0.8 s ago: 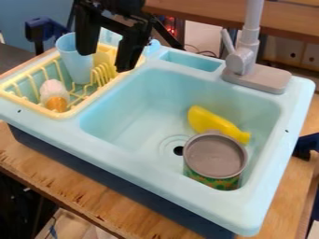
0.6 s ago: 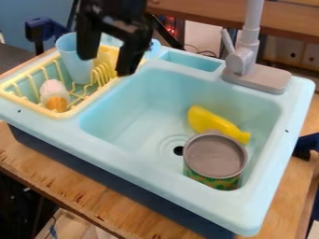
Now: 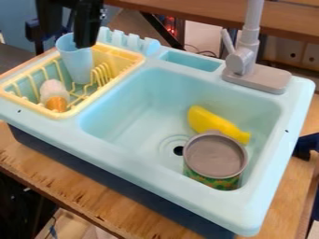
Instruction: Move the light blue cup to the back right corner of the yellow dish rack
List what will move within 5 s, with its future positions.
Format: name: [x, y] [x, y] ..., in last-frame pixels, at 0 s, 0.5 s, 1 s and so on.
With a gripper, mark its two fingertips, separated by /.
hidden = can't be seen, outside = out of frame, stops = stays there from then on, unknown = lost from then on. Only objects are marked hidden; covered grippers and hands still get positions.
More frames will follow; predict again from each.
light blue cup: [76, 57] [76, 57] [76, 57] [76, 57] [77, 57] [77, 56] [71, 52] [67, 33] [90, 38] [102, 48] [105, 58]
black robot gripper: [50, 32]/[84, 46] [40, 22]/[74, 36] [52, 32]/[84, 46] [63, 42]/[94, 55] [71, 46]/[94, 57] [77, 47]/[91, 56] [75, 45]/[84, 52] [72, 28]/[81, 36] [93, 32]/[102, 40] [103, 40]/[112, 48] [106, 50]/[116, 58]

